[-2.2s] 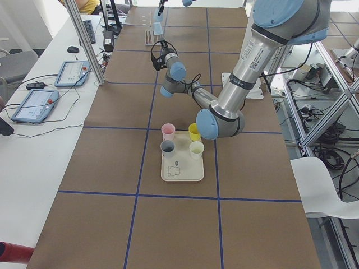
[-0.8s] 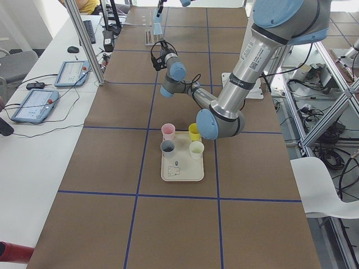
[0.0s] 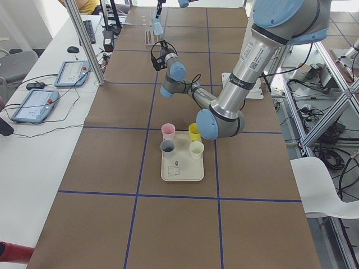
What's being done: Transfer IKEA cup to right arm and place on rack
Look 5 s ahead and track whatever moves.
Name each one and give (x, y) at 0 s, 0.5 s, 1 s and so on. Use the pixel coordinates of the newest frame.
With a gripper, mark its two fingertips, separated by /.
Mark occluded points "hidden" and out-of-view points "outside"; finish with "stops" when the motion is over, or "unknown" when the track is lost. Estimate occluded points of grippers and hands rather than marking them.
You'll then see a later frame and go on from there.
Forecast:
robot's left gripper: (165, 49)/(162, 40) (165, 49)/(162, 40) (165, 49)/(162, 40) (165, 49)/(161, 40) (163, 58)/(162, 48) (150, 86)/(152, 74) (144, 134)/(149, 124) (151, 160)/(155, 150) (158, 160)/(162, 149) (166, 158)/(169, 148) (170, 154)/(170, 153)
robot's right gripper: (157, 19)/(157, 15) (157, 20)/(157, 16) (157, 21)/(157, 17) (157, 21)/(157, 16) (157, 18)/(158, 13) (161, 16)/(162, 12) (163, 16)/(163, 13) (164, 17)/(165, 13) stops

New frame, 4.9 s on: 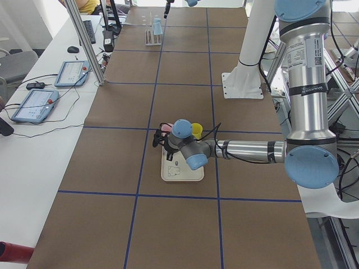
grey cup: (168, 149) (164, 146) (163, 126) (163, 95) (166, 65) (168, 41) (164, 32) (162, 26) (164, 24) (166, 22) (167, 20)
robot's left gripper: (169, 154)/(170, 153) (165, 154)/(165, 154) (162, 132)/(162, 132) (163, 98)/(163, 98) (170, 66)/(170, 66) (173, 48)/(173, 47) (168, 39)/(168, 38) (166, 31)/(165, 30) (168, 28)/(167, 28) (169, 27)/(169, 26) (170, 25)/(170, 25)
robot's right gripper: (165, 19)/(165, 15) (165, 19)/(165, 16) (165, 21)/(165, 18) (167, 30)/(168, 29) (169, 35)/(172, 37) (168, 27)/(174, 34) (165, 15)/(173, 26) (165, 14)/(173, 26) (164, 12)/(172, 25) stops

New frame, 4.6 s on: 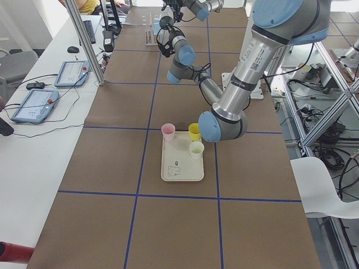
grey cup: (166, 21) (167, 20) (169, 18) (169, 17) (169, 17) (167, 17) (161, 15) (156, 14) (158, 12) (161, 9) (161, 8)
robot's left gripper: (169, 27)/(169, 26) (171, 25)/(171, 24) (172, 24)/(172, 24) (173, 23)/(172, 23) (173, 25)/(172, 22) (175, 31)/(169, 23) (173, 40)/(169, 31) (173, 43)/(169, 34) (172, 45)/(168, 36) stops
robot's right gripper: (163, 12)/(171, 25) (162, 12)/(171, 25) (162, 12)/(171, 25) (162, 12)/(170, 24) (163, 14)/(169, 24) (162, 14)/(169, 23) (159, 22)/(163, 29) (151, 15)/(154, 15) (158, 9)/(159, 6) (160, 10)/(160, 6) (156, 10)/(157, 6)

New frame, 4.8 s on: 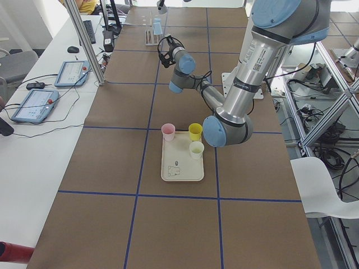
grey cup: (162, 8) (160, 8) (158, 9) (157, 9) (156, 10) (156, 11) (156, 12) (157, 13) (157, 14) (158, 15) (158, 18)
robot's right gripper: (159, 10)/(160, 6) (154, 10)/(154, 6) (154, 10)/(155, 6) (154, 12)/(155, 7) (153, 13)/(153, 8) (153, 13)/(153, 9) (153, 14)/(154, 10) (154, 15)/(155, 11) stops

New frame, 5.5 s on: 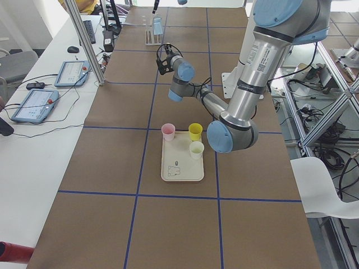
pale green cup: (196, 150) (196, 150) (196, 150) (196, 150) (196, 150) (196, 150) (193, 147) (186, 137) (178, 128) (174, 99) (171, 66)
robot's left gripper: (168, 57)/(165, 48) (156, 90)/(156, 80) (163, 128)/(164, 118) (181, 150)/(182, 139) (191, 156)/(192, 145) (195, 159)/(196, 148) (197, 157)/(197, 155) (196, 153)/(196, 153) (182, 135)/(182, 135) (169, 85)/(168, 85) (167, 45)/(167, 44)
robot's right gripper: (154, 14)/(155, 9) (158, 11)/(159, 7) (159, 12)/(160, 7) (159, 12)/(160, 8) (159, 13)/(160, 9) (159, 13)/(160, 9) (159, 13)/(160, 9) (159, 15)/(160, 11) (157, 25)/(159, 23) (162, 33)/(165, 34) (164, 23)/(170, 31)

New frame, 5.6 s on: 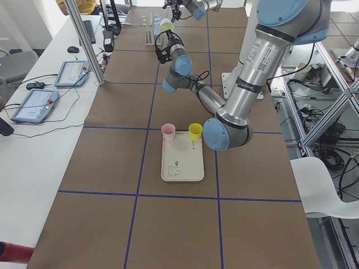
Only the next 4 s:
pale green cup: (167, 26) (169, 22) (172, 18) (173, 16) stops
robot's left gripper: (169, 34)/(169, 34) (173, 27)/(173, 27) (175, 25)/(175, 25) (176, 24)/(176, 24) (176, 23)/(176, 23) (176, 23)/(176, 22) (177, 24)/(176, 21) (178, 26)/(175, 18) (176, 28)/(173, 20)

